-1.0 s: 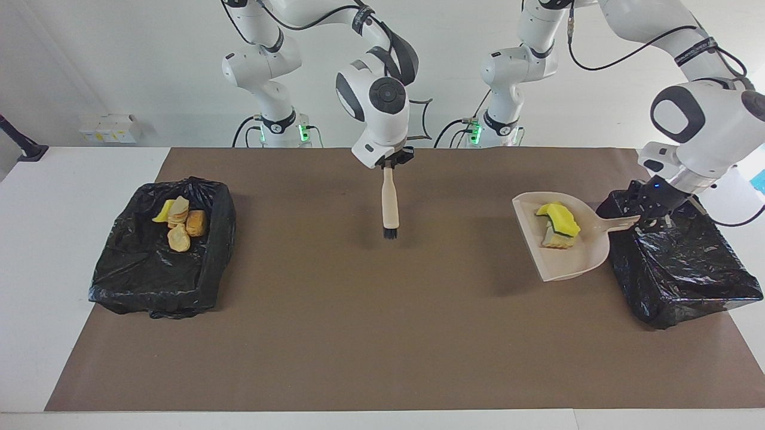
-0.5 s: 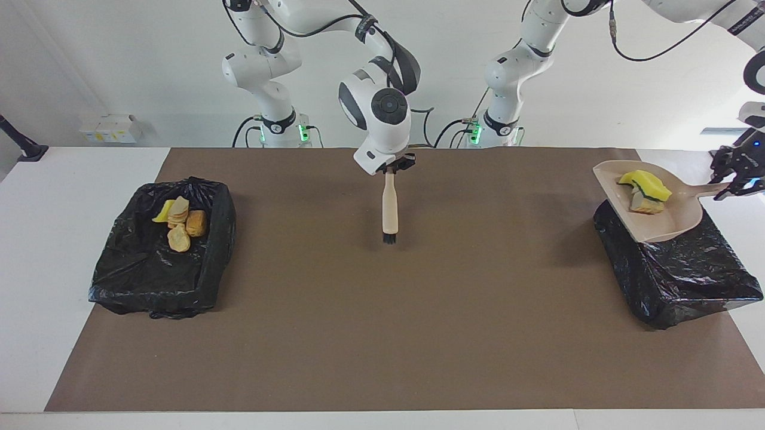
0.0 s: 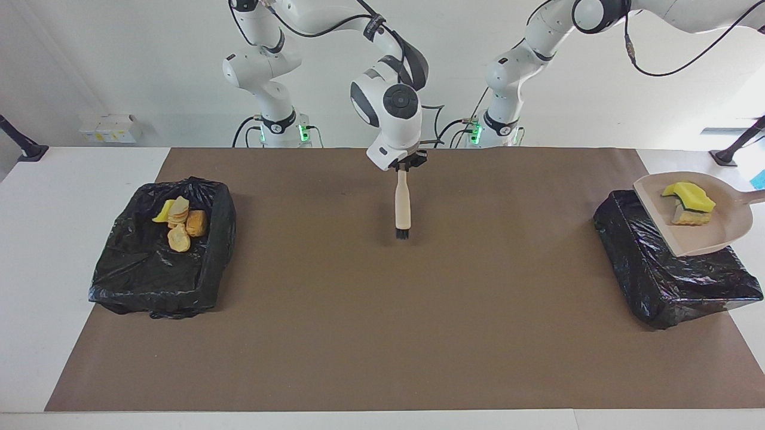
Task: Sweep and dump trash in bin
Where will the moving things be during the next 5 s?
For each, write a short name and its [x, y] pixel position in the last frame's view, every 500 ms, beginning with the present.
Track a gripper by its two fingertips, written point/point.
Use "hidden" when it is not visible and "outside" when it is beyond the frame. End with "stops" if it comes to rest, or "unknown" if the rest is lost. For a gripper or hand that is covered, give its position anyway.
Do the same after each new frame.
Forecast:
beige dustpan: [697, 213] [711, 230] [727, 227] [733, 216] [687, 227] [611, 251] [559, 273] [454, 281] [394, 293] stops
yellow and green sponge: [681, 191] [694, 211] [685, 217] [677, 215] stops
yellow sponge chunk: [696, 198] [693, 220] [669, 231] [657, 231] stops
tan sponge chunk: [690, 214] [696, 237] [684, 244] stops
robot's left gripper: outside outside outside outside outside [652, 195]/[665, 202] [563, 210]/[576, 213] [449, 221]/[461, 222] [388, 239]/[400, 239] [408, 236]/[443, 234] [477, 237]/[513, 234]
robot's right gripper: [399, 169]/[407, 169] [399, 168]/[407, 168] [395, 166]/[403, 166] [391, 166]/[406, 166] [360, 163]/[393, 165] [269, 186]/[307, 185] [195, 168]/[238, 168] [184, 153]/[229, 154] [165, 152]/[208, 154] [179, 157]/[223, 156] [183, 157]/[227, 156]

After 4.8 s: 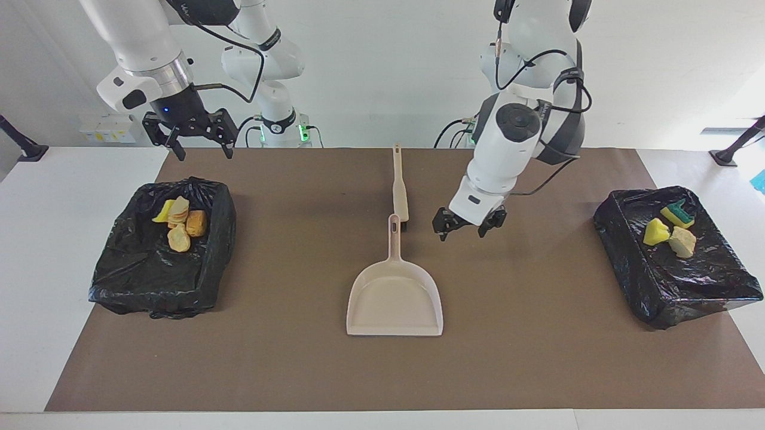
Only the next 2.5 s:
robot's left gripper: [447, 239]/[483, 235] [518, 225]/[556, 226] [566, 188]/[606, 192] [576, 165]/[617, 170] [579, 165]/[619, 169] [582, 160]/[623, 165]

